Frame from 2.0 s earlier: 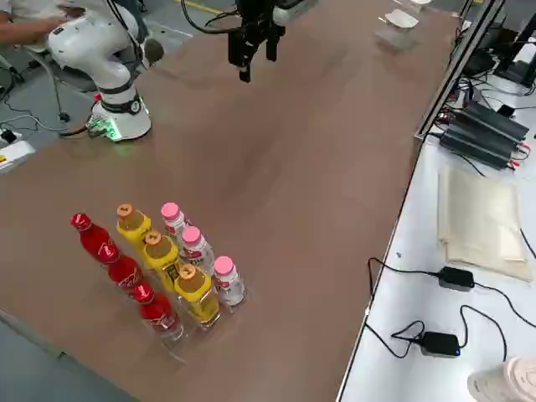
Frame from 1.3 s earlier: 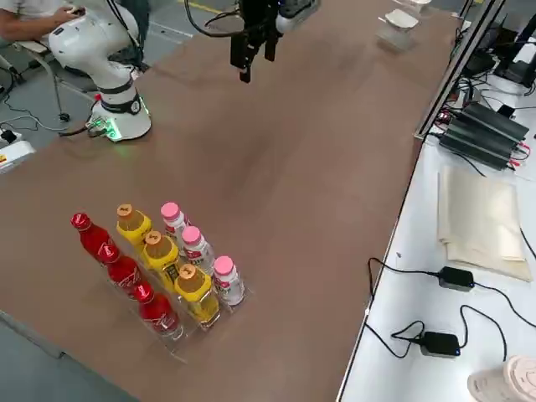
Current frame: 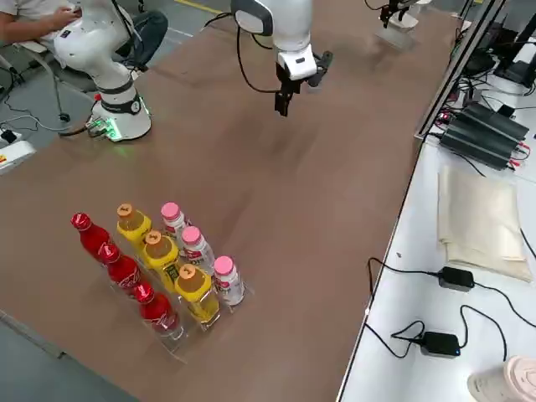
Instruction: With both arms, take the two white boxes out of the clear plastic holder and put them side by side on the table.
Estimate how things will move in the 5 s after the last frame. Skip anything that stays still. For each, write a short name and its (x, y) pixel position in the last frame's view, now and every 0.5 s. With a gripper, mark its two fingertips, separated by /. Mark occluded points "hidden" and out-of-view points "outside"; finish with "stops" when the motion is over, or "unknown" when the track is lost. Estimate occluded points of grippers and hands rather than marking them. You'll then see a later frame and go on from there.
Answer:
white box: (401, 20) (402, 20) (403, 19) hidden hidden hidden hidden hidden (292, 97) stops
robot's left gripper: (386, 25)/(399, 19) (390, 22)/(394, 20) (392, 21)/(392, 21) (386, 20)/(387, 20) (348, 41)/(348, 40) (309, 65)/(309, 65) (292, 78)/(292, 78) (296, 82)/(300, 79) (343, 43)/(347, 33) (379, 16)/(382, 4) outside
robot's right gripper: (284, 114)/(296, 93) (287, 104)/(298, 83) (291, 115)/(302, 96) (294, 104)/(309, 88) (292, 108)/(308, 92) (292, 108)/(308, 92) (293, 110)/(307, 94) (293, 110)/(307, 94) (293, 103)/(308, 88) (290, 101)/(305, 86) (288, 102)/(300, 88)

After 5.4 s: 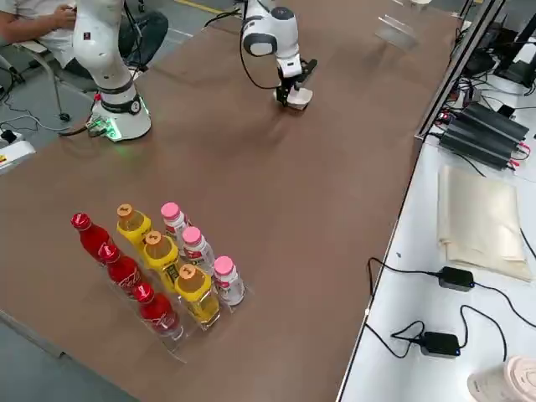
white box: (292, 97) (293, 97) (294, 97) (301, 97) (309, 96) (314, 107) (316, 124) (319, 142) (320, 153) (320, 159) (322, 161)
white box: (420, 1) (420, 1) (420, 1) hidden hidden hidden hidden (307, 106) stops
robot's left gripper: outside (401, 4)/outside (406, 0)/(407, 0) outside (387, 3)/(388, 3) (354, 38)/(354, 37) (313, 73)/(313, 73) (299, 93)/(300, 92) (314, 84)/(320, 82) (371, 32)/(372, 27) (391, 5)/outside
robot's right gripper: (286, 105)/(296, 91) (285, 111)/(294, 98) (288, 109)/(293, 102) (293, 106)/(293, 105) (300, 101)/(300, 101) (296, 106)/(296, 106) (278, 141)/(279, 140) (300, 150)/(300, 150) (310, 151)/(310, 152) (308, 159)/(308, 159) (310, 159)/(312, 159)

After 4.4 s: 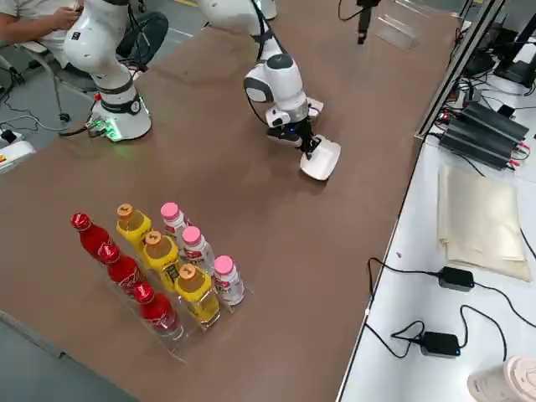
robot's left gripper: (360, 42)/(363, 38) (389, 11)/(389, 3) outside outside outside outside outside stops
robot's right gripper: (309, 157)/(309, 157) (310, 159)/(311, 159) (309, 158)/(314, 160) (311, 148)/(317, 149) (297, 119)/(314, 119) (299, 112)/(317, 100) (303, 107)/(316, 93) (304, 118)/(314, 105) (303, 122)/(311, 112) (306, 119)/(309, 115) (307, 119)/(308, 118)

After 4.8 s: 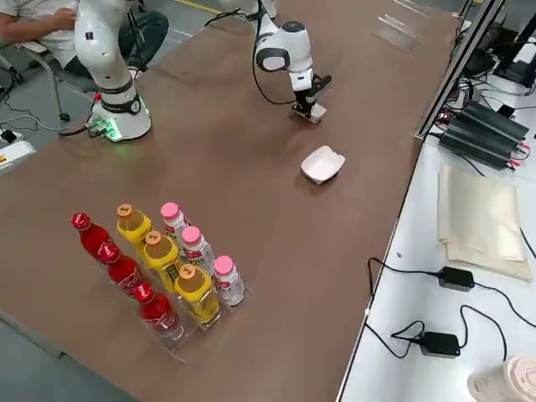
white box: (309, 111) (311, 122) (314, 132) (312, 148) (296, 176) (294, 181) (291, 186) (292, 186) (293, 187) (292, 190) (291, 193)
robot's right gripper: (309, 117)/(309, 117) (312, 113)/(312, 113) (318, 115)/(319, 114) (296, 155)/(297, 155) (284, 179)/(284, 179) (278, 187)/(279, 187) (280, 188)/(280, 188) (282, 186)/(282, 186) (281, 186)/(283, 187) (281, 181)/(289, 182) (289, 166)/(299, 168)

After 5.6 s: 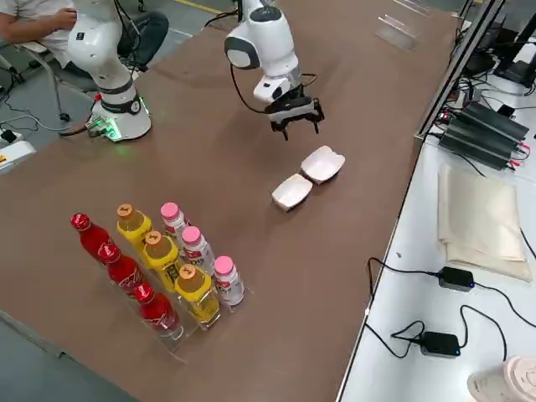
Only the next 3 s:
robot's right gripper: (288, 138)/(316, 131) (293, 109)/(315, 95) (295, 107)/(314, 90) (292, 109)/(310, 91) (284, 94)/(302, 73) (275, 77)/(295, 56) (269, 75)/(289, 55)

